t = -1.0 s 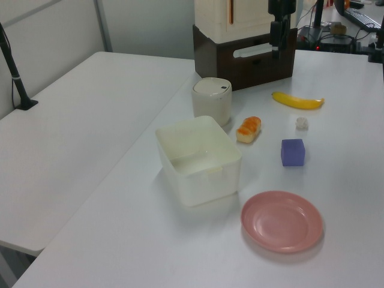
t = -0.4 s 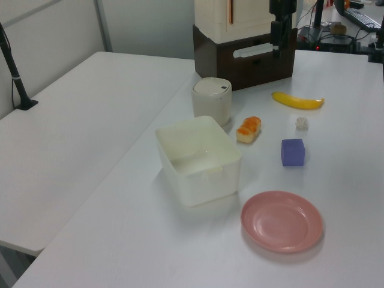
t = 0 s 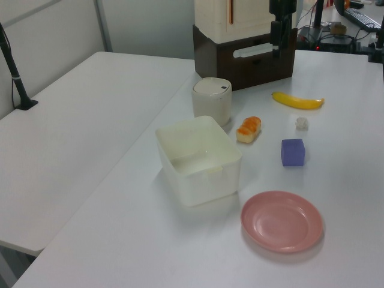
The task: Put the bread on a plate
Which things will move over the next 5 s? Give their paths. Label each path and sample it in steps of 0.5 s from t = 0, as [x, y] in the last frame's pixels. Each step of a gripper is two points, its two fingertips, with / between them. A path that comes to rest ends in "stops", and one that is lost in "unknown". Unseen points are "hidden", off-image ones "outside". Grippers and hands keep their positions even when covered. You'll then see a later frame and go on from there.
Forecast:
gripper: [284, 48]/[276, 57] [284, 47]/[277, 56] [284, 47]/[277, 56] [284, 47]/[277, 56] [278, 49]/[270, 58] [275, 54]/[267, 64] [262, 76]/[263, 88] [251, 93]/[269, 102] [244, 115]/[264, 123] [244, 124]/[258, 130] [243, 118]/[257, 122]

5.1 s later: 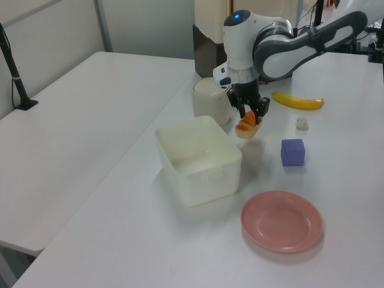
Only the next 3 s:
orange-topped bread roll: [248, 125] [261, 145] [282, 182] [291, 203] stops
gripper: [244, 117]/[258, 122] [254, 136]/[271, 141] [274, 173]/[295, 179] [267, 175]/[298, 188] [261, 149]/[289, 165] [259, 89]/[261, 108] [265, 71]/[253, 85]

